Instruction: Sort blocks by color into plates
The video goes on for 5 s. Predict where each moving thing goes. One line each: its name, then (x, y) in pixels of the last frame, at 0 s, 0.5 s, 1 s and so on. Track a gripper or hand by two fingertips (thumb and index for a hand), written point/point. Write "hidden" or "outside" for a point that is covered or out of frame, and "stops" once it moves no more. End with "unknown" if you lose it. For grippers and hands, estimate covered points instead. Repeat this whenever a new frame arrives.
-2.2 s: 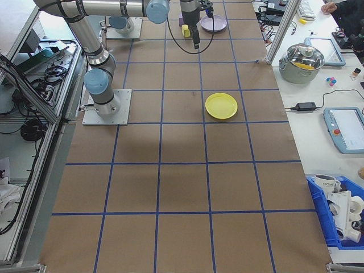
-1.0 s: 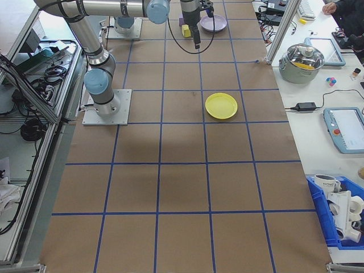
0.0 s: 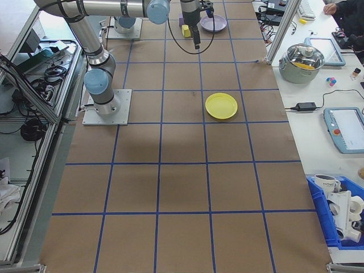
purple block: (183, 20) (183, 20) (183, 20) (183, 20) (183, 20) hidden hidden hidden (214, 21) stops
robot's left gripper: outside/(189, 1) (183, 5)/(184, 11) (182, 11)/(183, 17) (184, 17)/(185, 20) (187, 20)/(187, 20) (189, 16)/(189, 16) (201, 8)/(201, 8) (212, 8)/(212, 8) (216, 9)/(215, 15) (216, 5)/(215, 11) (205, 4)/(206, 10)

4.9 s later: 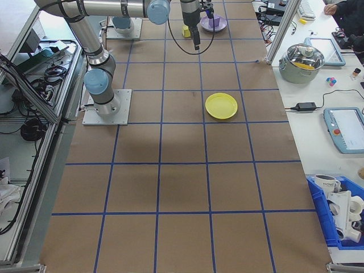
robot's left gripper: (207, 2)/(208, 9) (194, 14)/(198, 21) (188, 20)/(193, 27) (185, 23)/(189, 30) (186, 20)/(189, 27) (186, 19)/(189, 26) (186, 22)/(189, 29) (186, 26)/(189, 33) (188, 31)/(189, 35) stops

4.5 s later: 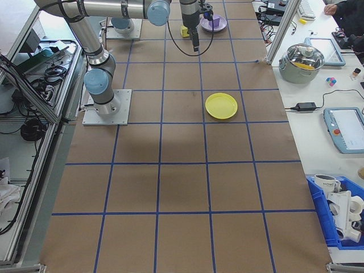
yellow block: (185, 31) (185, 35) (185, 38) (185, 44) (184, 51) (186, 58) (192, 65) stops
robot's left gripper: (188, 31)/(189, 34) (190, 31)/(190, 32) (189, 41)/(189, 41) (191, 47)/(191, 47) (189, 55)/(189, 55) (188, 53)/(187, 61) (191, 55)/(191, 63) (193, 53)/(192, 60) (201, 31)/(200, 37) (199, 2)/(198, 9) outside
robot's right gripper: (193, 40)/(196, 51) (193, 40)/(196, 51) (193, 40)/(196, 51) (193, 41)/(197, 52) (193, 41)/(197, 52) (193, 42)/(197, 52) (193, 42)/(197, 52) (193, 43)/(196, 53) (193, 46)/(197, 57) (194, 44)/(199, 54) (195, 48)/(199, 57)

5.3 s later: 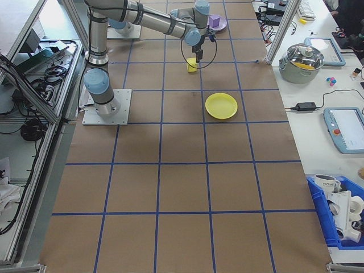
yellow block: (192, 65) (192, 65) (192, 65) (193, 64) (204, 66) (216, 67) (221, 81) (224, 94) (226, 99) (227, 102) (227, 102)
person's hand: (328, 4)/(331, 8) (330, 5)/(333, 9) (332, 9)/(335, 12) (335, 15)/(337, 19) outside outside outside outside outside outside outside
robot's right gripper: (194, 53)/(198, 63) (194, 55)/(197, 64) (193, 61)/(195, 66) (197, 64)/(197, 64) (205, 55)/(205, 55) (221, 63)/(221, 63) (228, 83)/(228, 83) (225, 88)/(232, 94) (225, 87)/(235, 95) (225, 83)/(235, 91) (217, 65)/(226, 74)

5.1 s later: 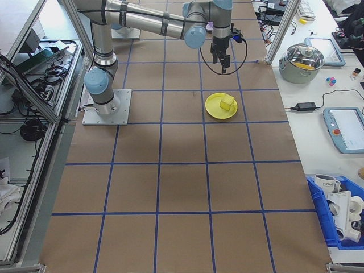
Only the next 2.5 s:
robot's right gripper: (215, 62)/(223, 71) (202, 49)/(204, 61) (190, 46)/(191, 57) (193, 48)/(195, 60) (197, 48)/(199, 59) (197, 48)/(199, 59)

